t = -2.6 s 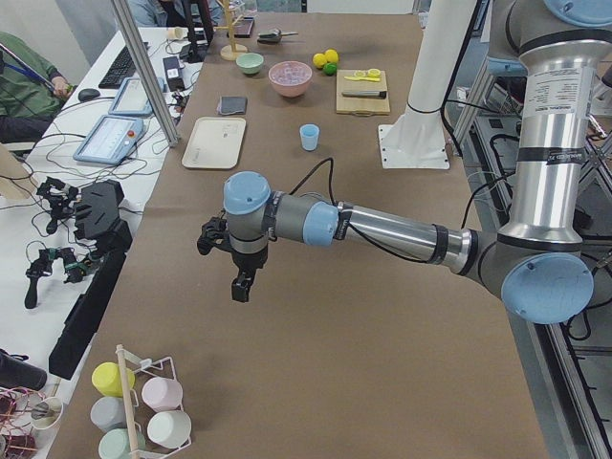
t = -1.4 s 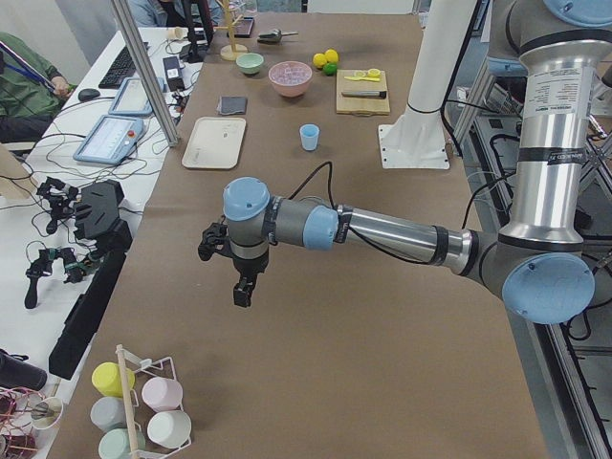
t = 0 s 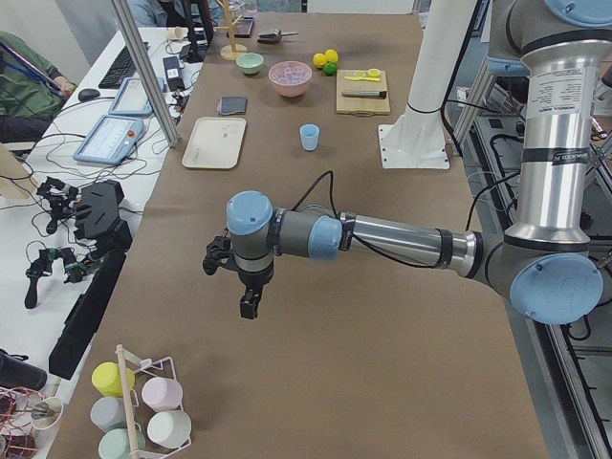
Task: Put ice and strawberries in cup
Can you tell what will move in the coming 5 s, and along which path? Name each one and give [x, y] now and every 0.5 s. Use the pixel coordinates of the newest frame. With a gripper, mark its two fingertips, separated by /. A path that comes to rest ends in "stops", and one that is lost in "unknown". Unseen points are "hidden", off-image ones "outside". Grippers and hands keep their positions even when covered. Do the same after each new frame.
robot's right gripper: [305, 14]/[306, 5] [304, 13]/[305, 5] [304, 14]/[304, 6] [304, 15]/[304, 8] [301, 17]/[301, 10] [292, 26]/[293, 19] [287, 43]/[288, 37] [286, 58]/[288, 50] [285, 69]/[286, 58] [286, 73]/[287, 60] [289, 76]/[290, 60]

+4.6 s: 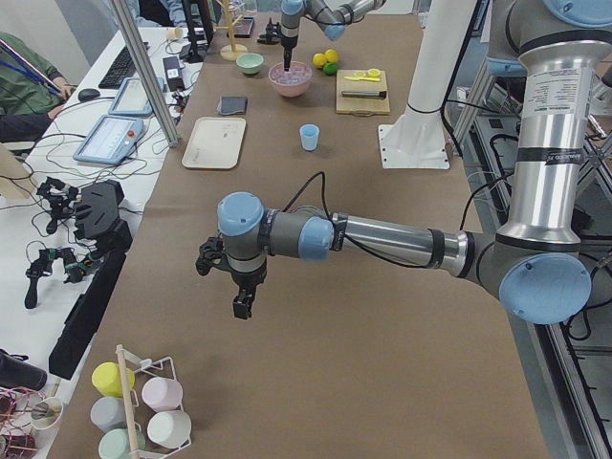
robot's left gripper: [247, 316]/[259, 285] [245, 321]/[257, 290] [241, 325]/[254, 294] [241, 326]/[254, 294] [240, 325]/[253, 293] [239, 324]/[252, 293] [239, 324]/[252, 293] [238, 323]/[251, 292] stops

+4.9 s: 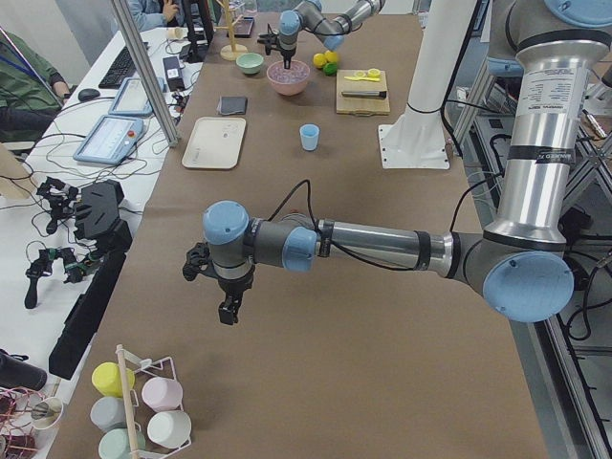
clear ice cube: [287, 70] [285, 69] [292, 79] [300, 90] [306, 104] [312, 118] hidden hidden hidden hidden hidden
robot's left gripper: [234, 321]/[247, 290] [233, 322]/[247, 291] [230, 320]/[243, 289] [228, 318]/[242, 287] [226, 317]/[240, 286] [225, 319]/[239, 289] stops
robot's right gripper: [287, 71]/[287, 67] [285, 72]/[285, 67] [288, 73]/[288, 70] [299, 88]/[298, 86] [310, 109]/[309, 107] [315, 125]/[314, 122] [313, 129]/[312, 127] [311, 128]/[310, 122] [296, 103]/[296, 94] [290, 78]/[291, 69] [291, 73]/[290, 65]

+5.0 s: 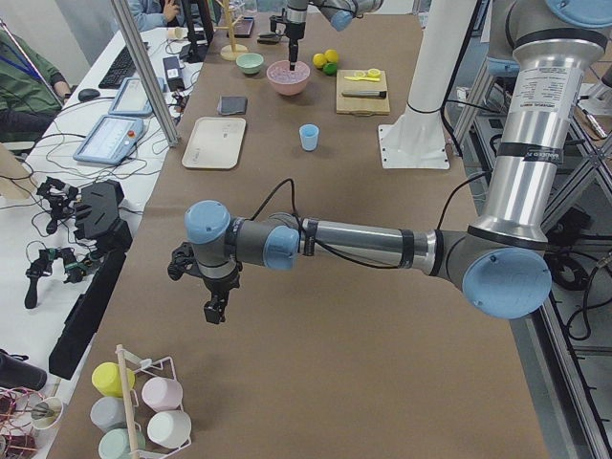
robot's left gripper: [221, 320]/[235, 289] [220, 319]/[234, 288] [215, 314]/[230, 283] [213, 312]/[228, 282] [213, 311]/[228, 281] [213, 311]/[228, 281] [212, 310]/[227, 280] [209, 307]/[225, 277] stops
robot's right gripper: [291, 73]/[289, 65] [286, 71]/[281, 63] [282, 77]/[277, 70] [285, 81]/[281, 74] [292, 84]/[288, 77] [294, 87]/[290, 80] [294, 87]/[290, 81] [291, 86]/[287, 80] [289, 86]/[285, 80] [289, 88]/[286, 82] [290, 87]/[289, 84]

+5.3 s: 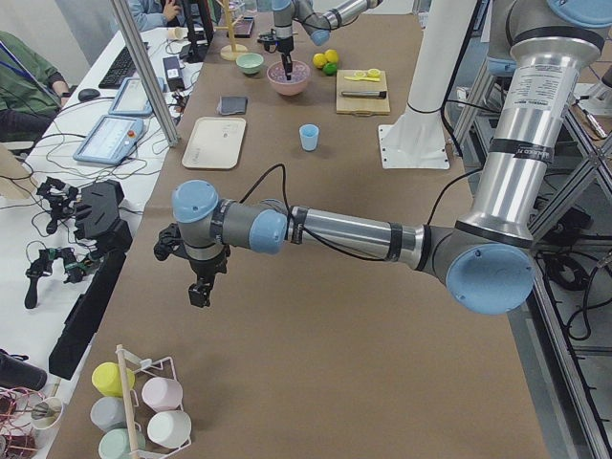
clear ice cube: [289, 81] [289, 79] [291, 88] [301, 103] [310, 119] [313, 127] hidden hidden hidden hidden hidden
robot's right gripper: [289, 83]/[288, 81] [289, 78]/[287, 77] [291, 90]/[290, 88] [302, 109]/[301, 107] [311, 123]/[311, 120] [313, 129]/[313, 126] [310, 131]/[310, 128] [306, 130]/[305, 123] [297, 111]/[296, 102] [295, 91]/[291, 84] [294, 74]/[290, 67]

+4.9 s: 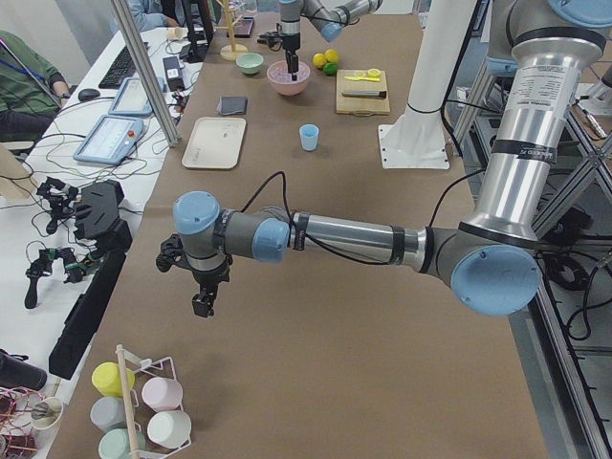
robot's right gripper: [294, 77]/[290, 70] [292, 70]/[289, 63] [291, 76]/[289, 69] [289, 82]/[286, 74] [292, 83]/[288, 75] stops

